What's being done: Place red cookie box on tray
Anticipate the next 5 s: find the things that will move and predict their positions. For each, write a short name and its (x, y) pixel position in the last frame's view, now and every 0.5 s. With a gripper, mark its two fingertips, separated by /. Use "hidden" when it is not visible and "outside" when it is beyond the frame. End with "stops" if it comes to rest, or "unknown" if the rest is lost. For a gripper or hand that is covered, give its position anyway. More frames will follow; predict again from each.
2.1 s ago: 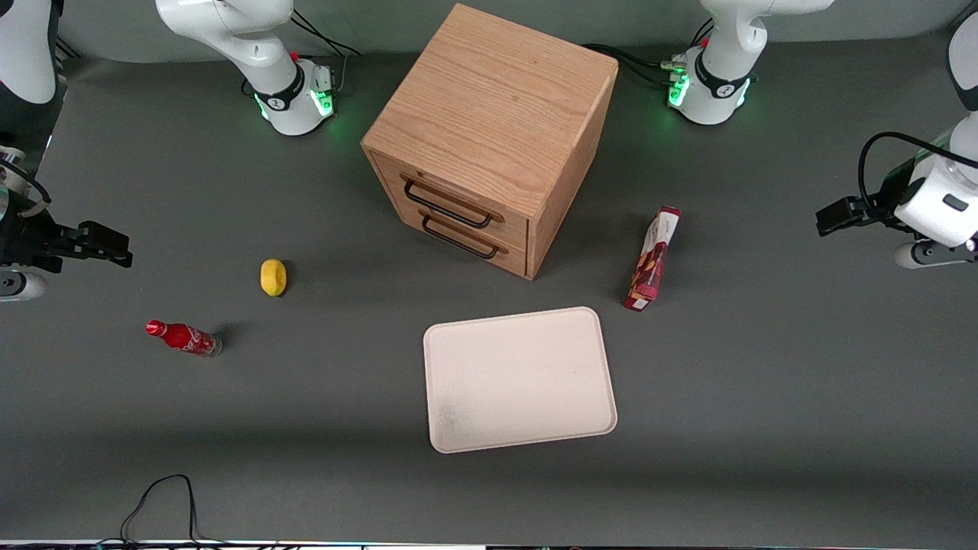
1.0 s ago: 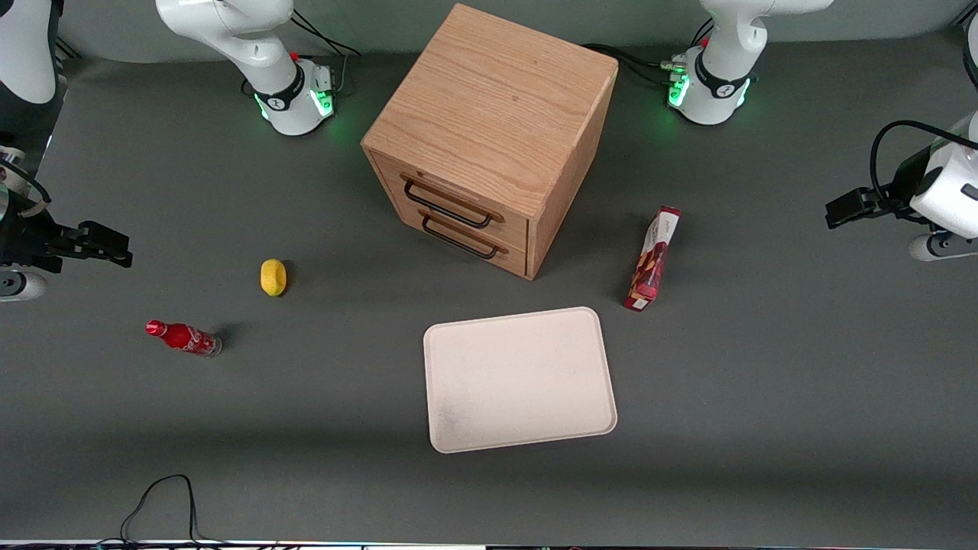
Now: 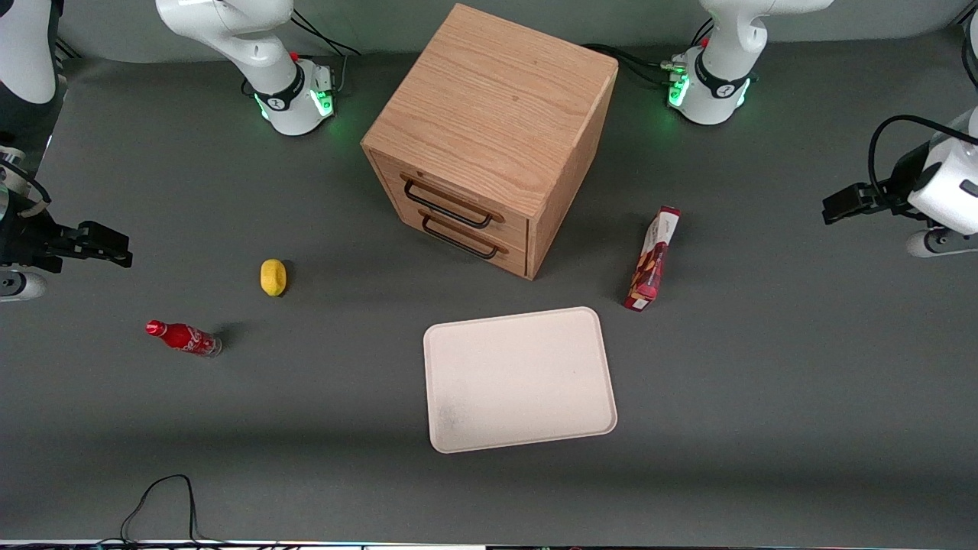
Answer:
red cookie box: (653, 258) (653, 258) (653, 258) (653, 258) (653, 258) (653, 258) (653, 258) (651, 258) (648, 257) (662, 247) (720, 208)
gripper: (826, 218)/(888, 208) (710, 184)/(769, 184) (684, 172)/(745, 176) (682, 177)/(740, 187) (660, 224)/(708, 237) (639, 250)/(679, 264) (632, 250)/(671, 265) (634, 250)/(666, 264) (648, 258)/(650, 259) (656, 251)/(657, 251) (732, 205)/(733, 206)

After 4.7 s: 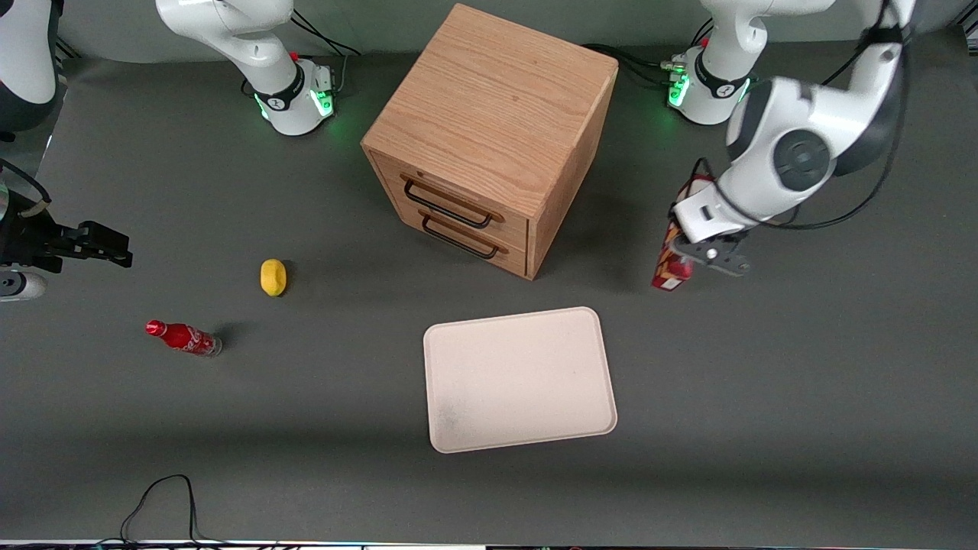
red cookie box: (683, 234) (755, 183) (787, 185) (720, 249) (651, 304) (590, 352) (587, 361) stops
gripper: (683, 236)/(684, 236) (767, 180)/(768, 181) (792, 187)/(794, 187) (739, 249)/(741, 249) (609, 328)/(610, 328) (593, 359)/(594, 359) (588, 367)/(589, 367) (588, 366)/(592, 366) (573, 368)/(610, 364) (579, 368)/(623, 363) (641, 316)/(696, 312)

